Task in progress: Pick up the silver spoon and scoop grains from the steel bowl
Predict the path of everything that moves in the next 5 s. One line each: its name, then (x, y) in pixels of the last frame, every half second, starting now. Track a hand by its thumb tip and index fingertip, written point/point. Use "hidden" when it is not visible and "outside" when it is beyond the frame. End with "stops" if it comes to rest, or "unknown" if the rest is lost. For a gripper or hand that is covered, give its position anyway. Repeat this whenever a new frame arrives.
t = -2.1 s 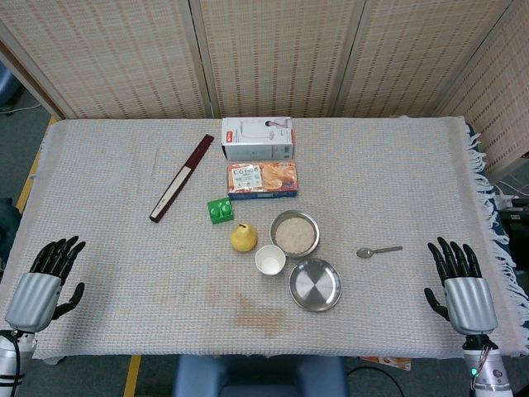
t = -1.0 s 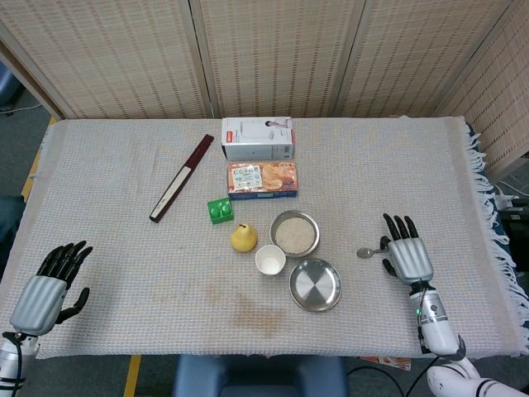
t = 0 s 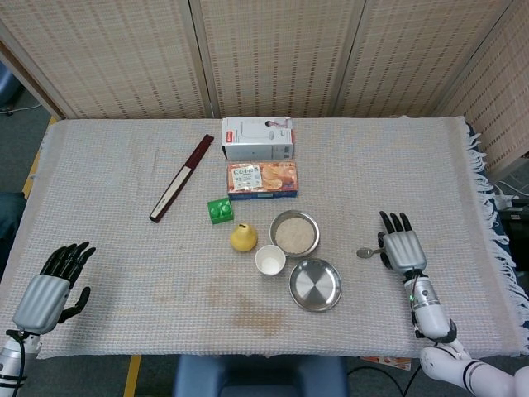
silver spoon: (379, 251) (379, 251) (379, 251) (380, 250) (378, 243) (354, 225) (325, 216) (313, 218) (307, 222) (305, 228) (309, 228)
right robot hand: (383, 255)/(381, 246) (379, 253)/(378, 247) (379, 253)/(378, 248) (380, 252)/(378, 247) (377, 246)/(375, 240) (351, 228)/(347, 223) (322, 219)/(316, 216) (316, 217)/(308, 217) (311, 221)/(305, 220) (309, 227)/(302, 225) (308, 230)/(302, 225)

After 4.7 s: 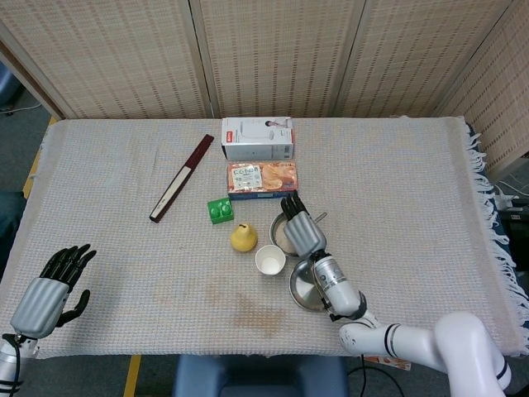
silver spoon: (306, 229) (311, 227) (314, 227) (305, 222) (292, 231) (285, 240) (283, 244) (280, 245) (275, 246) (283, 246) (301, 256)
right robot hand: (308, 229)/(302, 226) (308, 231)/(302, 225) (310, 231)/(304, 225) (302, 225)/(297, 220) (288, 235)/(283, 228) (281, 244)/(274, 239) (283, 246)/(276, 244) (284, 245)/(276, 244) (278, 248)/(271, 246) (283, 250)/(275, 247) (299, 260)/(292, 255)

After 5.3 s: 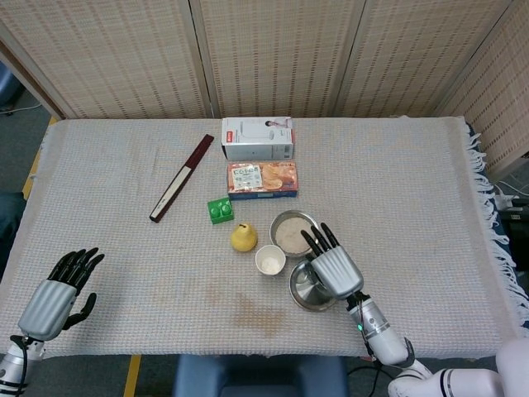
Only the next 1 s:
robot's right hand: (309, 249) (309, 263) (313, 263)

